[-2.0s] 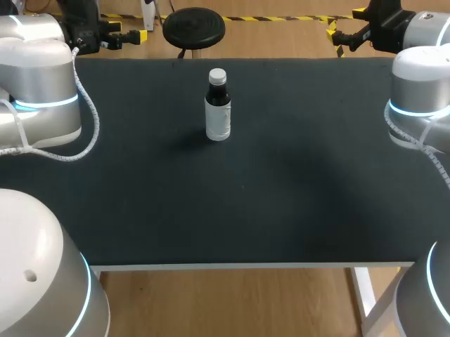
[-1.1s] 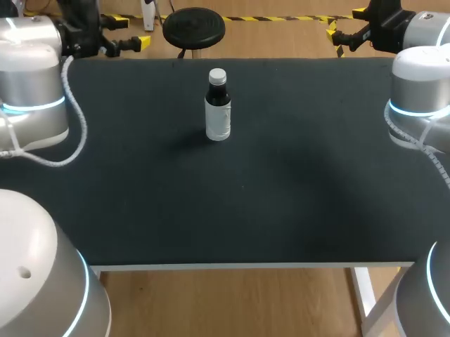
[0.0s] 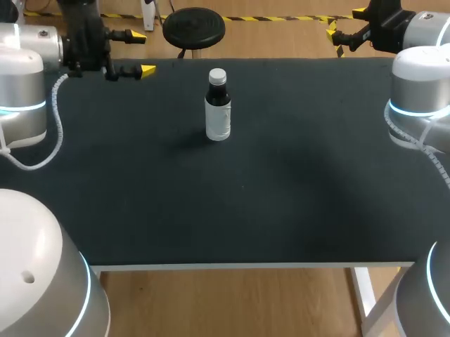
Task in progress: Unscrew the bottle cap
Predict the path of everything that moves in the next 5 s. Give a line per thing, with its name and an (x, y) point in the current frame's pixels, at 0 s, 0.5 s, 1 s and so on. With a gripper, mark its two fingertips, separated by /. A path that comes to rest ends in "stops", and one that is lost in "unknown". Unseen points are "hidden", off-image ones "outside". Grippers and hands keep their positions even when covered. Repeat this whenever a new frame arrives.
robot's left gripper: (147, 41)/(155, 67) (165, 52)/(169, 77) (185, 64)/(185, 87) (202, 75)/(200, 97) (215, 78)/(210, 99) (222, 78)/(217, 99) (227, 81)/(221, 102) (226, 85)/(223, 99) stops

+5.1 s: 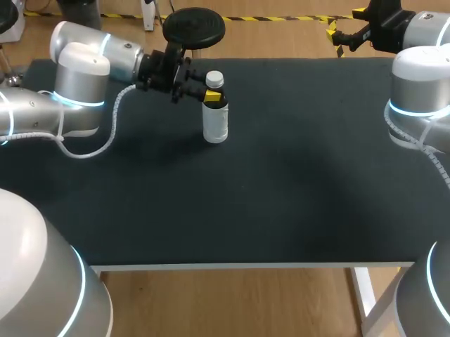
robot's right gripper: (326, 32)/(349, 14) (312, 33)/(329, 13) (297, 42)/(303, 20) (284, 53)/(280, 33) (274, 59)/(271, 39) (273, 60)/(270, 39) (246, 69)/(241, 49) (234, 77)/(230, 56) (226, 83)/(220, 62) (218, 85)/(212, 65) (216, 89)/(211, 69)

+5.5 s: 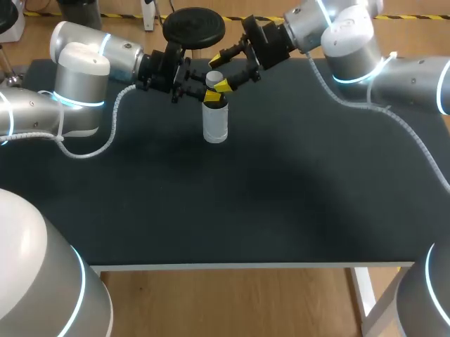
robot's right gripper: (213, 90)/(208, 69) (211, 89)/(207, 68) (210, 86)/(208, 74) (211, 86)/(208, 77) (212, 84)/(204, 74) (214, 85)/(203, 76) (217, 85)/(197, 74) (220, 79)/(198, 65) (216, 84)/(199, 67) (216, 88)/(206, 67) (213, 91)/(209, 68)

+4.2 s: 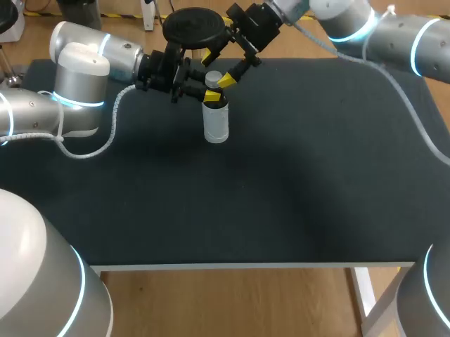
robot's right gripper: (217, 87)/(202, 68) (216, 90)/(209, 68) (212, 92)/(208, 69) (210, 90)/(206, 69) (209, 86)/(207, 73) (210, 86)/(206, 76) (210, 86)/(202, 77) (211, 86)/(200, 78) (218, 87)/(205, 80) (219, 86)/(206, 80) (233, 88)/(203, 76)

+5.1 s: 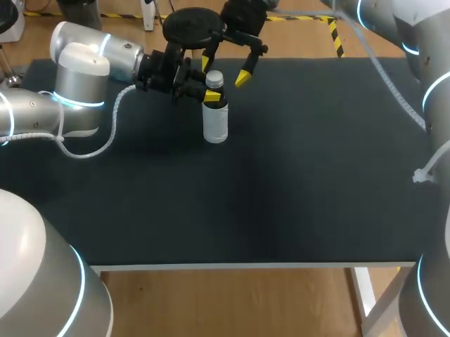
white bottle cap: (214, 79) (214, 79) (214, 79) (214, 79) (214, 79) (215, 79) (216, 79) (215, 79) (215, 79) (214, 77) (221, 65)
robot's right gripper: (235, 87)/(205, 76) (227, 83)/(204, 72) (223, 87)/(202, 73) (217, 91)/(201, 74) (214, 93)/(203, 73) (210, 88)/(205, 77) (211, 90)/(204, 75) (215, 93)/(207, 73) (212, 87)/(208, 78) (213, 85)/(204, 75) (219, 73)/(209, 65)

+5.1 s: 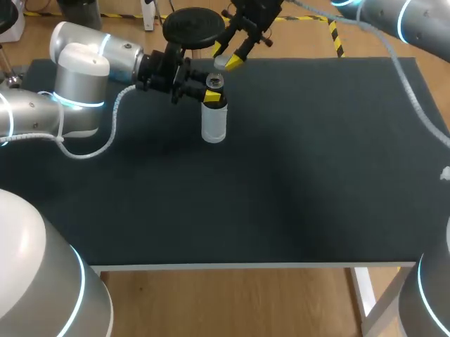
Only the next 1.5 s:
white bottle cap: (223, 62) (253, 77) (274, 99) (281, 107)
robot's right gripper: (224, 70)/(214, 62) (252, 85)/(245, 78) (274, 108)/(269, 101) (277, 116)/(275, 106)

